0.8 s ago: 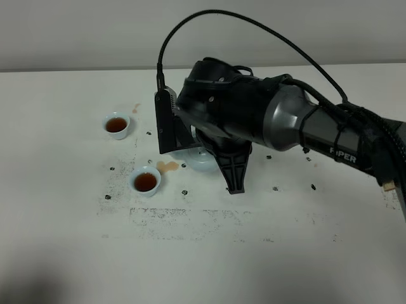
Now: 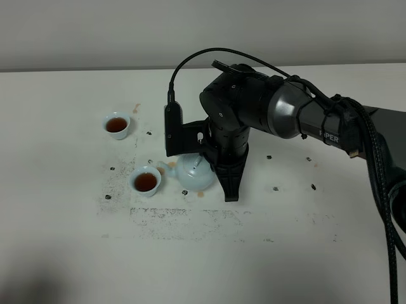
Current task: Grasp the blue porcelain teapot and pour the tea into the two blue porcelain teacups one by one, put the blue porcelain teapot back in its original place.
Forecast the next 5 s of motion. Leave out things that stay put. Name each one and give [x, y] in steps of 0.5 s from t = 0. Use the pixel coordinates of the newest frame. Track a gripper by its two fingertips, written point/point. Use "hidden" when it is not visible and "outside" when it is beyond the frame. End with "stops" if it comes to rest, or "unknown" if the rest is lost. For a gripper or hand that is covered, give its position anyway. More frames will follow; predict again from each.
pale blue porcelain teapot: [195, 172] [206, 157] [214, 114] [246, 94] [283, 78] [315, 85] [322, 122] [319, 140] [316, 143] stops
black robot gripper: [223, 179]/[223, 173] [235, 164]/[236, 158] [244, 123]/[245, 118] [271, 112]/[274, 108] [301, 105]/[307, 101] [327, 113]/[334, 110] [335, 149]/[342, 146] [331, 167]/[338, 163] [327, 169]/[335, 166] [324, 171]/[336, 167] [318, 173]/[339, 169]

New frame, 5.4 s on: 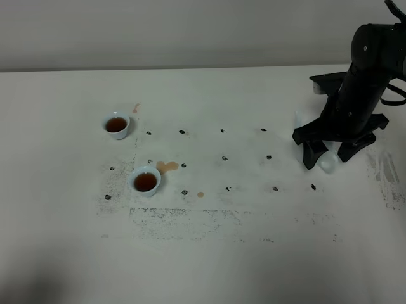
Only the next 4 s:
black robot gripper: [309, 169]/[344, 162] [329, 116]/[361, 112] [374, 104]/[398, 105] [398, 129]/[405, 130] outside outside outside outside outside

